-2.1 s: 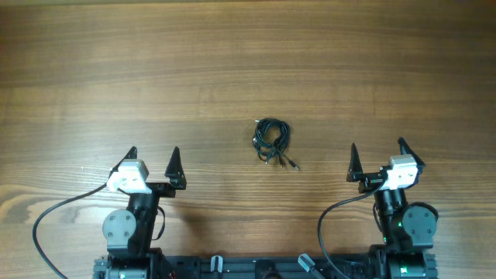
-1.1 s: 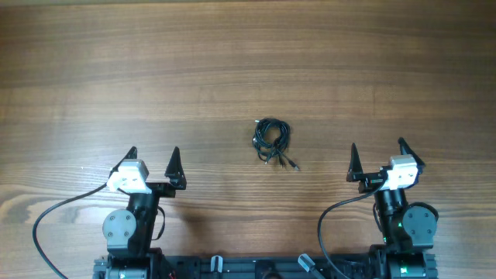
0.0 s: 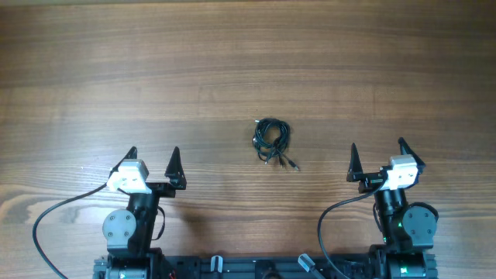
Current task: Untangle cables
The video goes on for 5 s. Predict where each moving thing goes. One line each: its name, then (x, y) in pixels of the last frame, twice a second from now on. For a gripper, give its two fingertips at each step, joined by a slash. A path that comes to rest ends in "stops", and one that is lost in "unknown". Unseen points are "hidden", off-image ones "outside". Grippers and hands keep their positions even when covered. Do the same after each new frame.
robot's left gripper: (136, 148)/(175, 149) (136, 148)/(175, 149) (131, 144)/(172, 145) (136, 136)/(180, 146) (165, 141)/(205, 168) (157, 139)/(199, 165) (154, 104)/(192, 116) (203, 88)/(229, 99) (220, 104)/(240, 100) (227, 112)/(256, 98) (243, 117)/(263, 107)

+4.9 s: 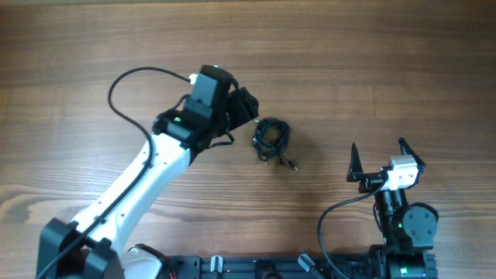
black cable bundle: (273, 141) (273, 141) (254, 147) (240, 153) (246, 161) (246, 161) (246, 161) (249, 159) (245, 157) stops
robot's left gripper: (236, 114)/(257, 102) (246, 129)/(261, 123) (257, 141)/(262, 140) (219, 141)/(219, 141) (225, 160)/(242, 142) (227, 146)/(240, 142) (231, 131)/(253, 147) (236, 147)/(239, 148) (219, 156)/(235, 154) (215, 156)/(234, 147) (217, 129)/(231, 131)

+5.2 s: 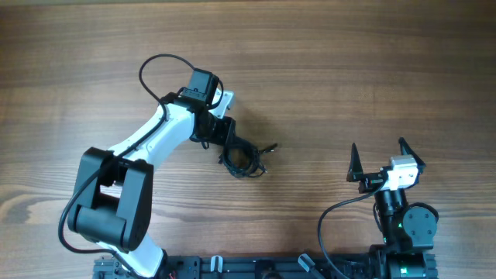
black cable bundle: (244, 157) (244, 157) (237, 146) (235, 137) (244, 139) (254, 142) (258, 142) (258, 144) (260, 146) stops
robot's left gripper: (220, 134)/(234, 137) (229, 137)/(236, 138) (235, 141)/(235, 141) (221, 120)/(222, 120) (239, 125)/(239, 125) (249, 128)/(249, 128) (255, 127)/(255, 127) (258, 129)/(258, 129) (260, 130)/(260, 130) (260, 130)/(260, 130) (258, 112)/(264, 111)
robot's right gripper: (355, 144)/(399, 139) (355, 144)/(399, 139) (355, 144)/(399, 139) (350, 145)/(394, 137) (329, 158)/(360, 140) (315, 128)/(337, 108) (283, 138)/(283, 128) (275, 144)/(278, 123) (277, 145)/(278, 123) (275, 135)/(275, 134) (277, 139)/(277, 139)

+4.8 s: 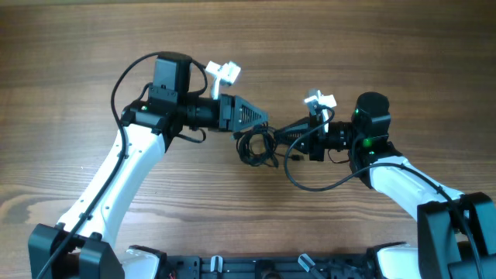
black cable bundle: (260, 147) (267, 143) (273, 139) (275, 135) (278, 136) (277, 137) (278, 129) (279, 129) (282, 128) (290, 129) (283, 127)
robot's left gripper: (260, 120)/(266, 119) (260, 119)/(275, 121) (247, 114)/(262, 116) (250, 121)/(267, 126) (250, 111)/(266, 115) (234, 114)/(259, 126) (246, 121)/(254, 131) (260, 122)/(268, 138) (254, 125)/(266, 134) (272, 120)/(284, 121) (297, 132)/(297, 132)
robot's right gripper: (275, 135)/(275, 135) (280, 138)/(280, 138) (280, 126)/(281, 127) (281, 126)/(281, 126) (280, 135)/(280, 135) (281, 134)/(281, 134) (281, 126)/(281, 126) (281, 121)/(281, 121) stops

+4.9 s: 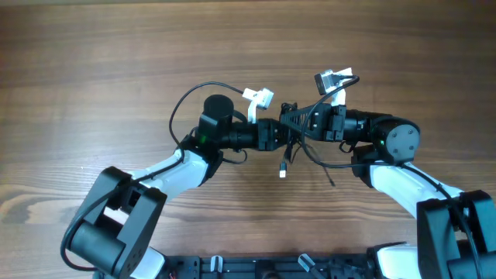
black cable bundle: (294, 133) (241, 105) (243, 111) (262, 118) (282, 129) (258, 151) (261, 151) (263, 151) (262, 153) (255, 156) (254, 157)
robot's left gripper: (296, 134)/(299, 134) (248, 107)/(248, 107) (247, 122)/(247, 121) (267, 133)/(268, 133) (243, 113)/(248, 112) (234, 128)/(243, 128) (246, 138)/(259, 140) (239, 133)/(251, 135) (235, 137)/(246, 138) (207, 135)/(217, 132) (203, 120)/(221, 117)
robot's right gripper: (282, 118)/(282, 118) (276, 126)/(277, 129) (258, 124)/(271, 114) (266, 116)/(266, 116) (286, 125)/(286, 125) (260, 147)/(260, 147) (264, 146)/(265, 145) (263, 148)/(263, 148) (261, 150)/(262, 150) (259, 155)/(260, 155) (258, 156)/(258, 156)

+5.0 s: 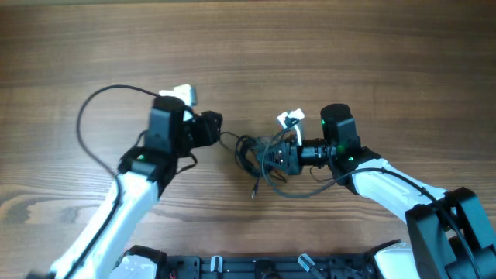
black cable bundle: (254, 157) (255, 153) (259, 155) (262, 153) (261, 148) (254, 133) (253, 121) (259, 122) (264, 109) (271, 104) (281, 83)
robot's left gripper: (203, 120)/(221, 117) (216, 131)/(233, 138) (231, 144)/(244, 150) (236, 135)/(252, 140) (226, 129)/(226, 129) (185, 114)/(185, 114) (222, 132)/(223, 132) (206, 117)/(217, 111) (183, 125)/(207, 106) (187, 152)/(205, 122) (226, 138)/(252, 124)
robot's right gripper: (258, 156)/(258, 156) (262, 154)/(262, 153) (262, 155)/(262, 155) (263, 158)/(263, 157) (263, 154)/(263, 153) (267, 150)/(268, 150) (268, 120)/(268, 120) (264, 136)/(264, 135) (272, 115)/(272, 114) (282, 98)/(283, 99) (291, 72)/(291, 72)

